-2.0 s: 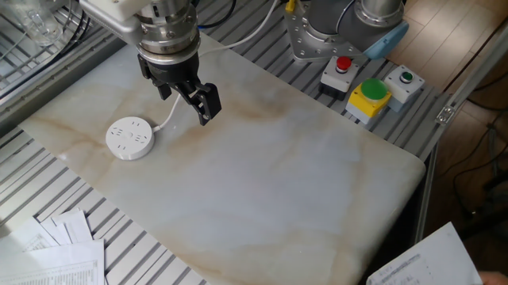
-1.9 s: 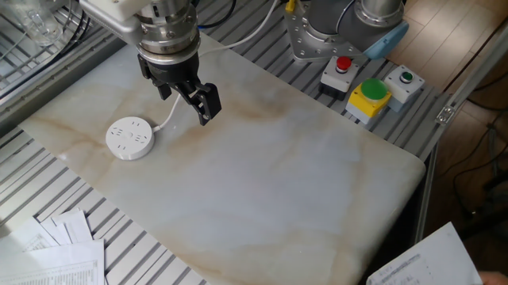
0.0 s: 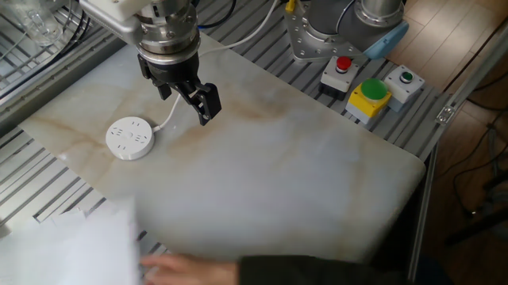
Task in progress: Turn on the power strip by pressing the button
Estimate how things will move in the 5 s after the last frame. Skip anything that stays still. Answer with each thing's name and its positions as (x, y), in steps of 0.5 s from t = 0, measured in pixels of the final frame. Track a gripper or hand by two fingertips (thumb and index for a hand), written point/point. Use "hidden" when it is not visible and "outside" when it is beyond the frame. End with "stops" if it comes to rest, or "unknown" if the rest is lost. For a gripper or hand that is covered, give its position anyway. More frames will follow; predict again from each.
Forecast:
printed paper sheet: (73, 256) (49, 273) stops
human hand on the right: (146, 280)/(141, 260) (324, 271)/(314, 252) (447, 268)/(439, 257) (474, 268)/(466, 256) (476, 270)/(468, 258) (476, 272)/(468, 261) (473, 270)/(464, 257) (460, 250)/(447, 246) (359, 214)/(354, 203) (300, 165)/(290, 150) (166, 147)/(159, 127)
human hand on the left: outside outside outside outside outside outside outside outside (366, 222)/(354, 209) (341, 198)/(329, 188) outside
gripper: (204, 118)/(170, 95) (204, 118)/(170, 95) (204, 118)/(170, 95) (187, 111)/(186, 111) (164, 108)/(163, 108) (152, 103)/(151, 103) (141, 103)/(141, 103) (153, 104)/(152, 104) (152, 88)/(152, 88) (130, 99)/(129, 99) (115, 120)/(114, 120)

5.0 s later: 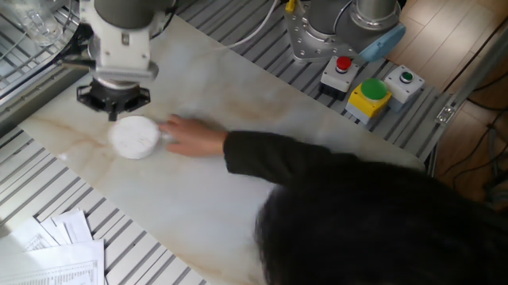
round white power strip: (135, 137) (202, 165) (202, 165) (202, 165) (210, 154) (216, 165) (206, 158) (198, 156) (192, 155) stops
human hand on the right: (166, 147)/(159, 127) (244, 159)/(235, 146) (250, 163)/(240, 150) (240, 167)/(227, 154) (242, 158)/(235, 142) (243, 156)/(236, 149) (240, 150)/(230, 142) (231, 146)/(221, 140) (216, 143)/(208, 138) stops
gripper: (115, 118)/(114, 118) (126, 124)/(125, 124) (180, 135)/(179, 135) (212, 154)/(211, 154) (206, 160)/(205, 160) (213, 149)/(212, 149) (218, 155)/(218, 155) (202, 156)/(201, 156) (180, 148)/(179, 149) (180, 150)/(179, 150) (184, 151)/(183, 151)

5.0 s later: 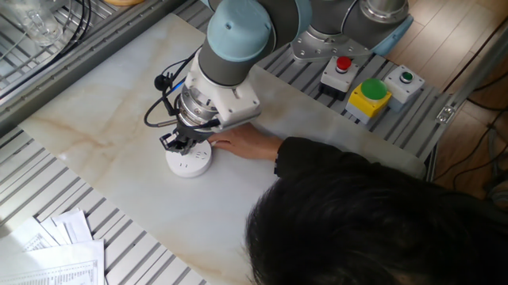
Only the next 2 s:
gripper: (184, 151)/(184, 151) (186, 151)/(185, 151) (189, 153)/(189, 153) (188, 142)/(188, 142) (164, 127)/(164, 127)

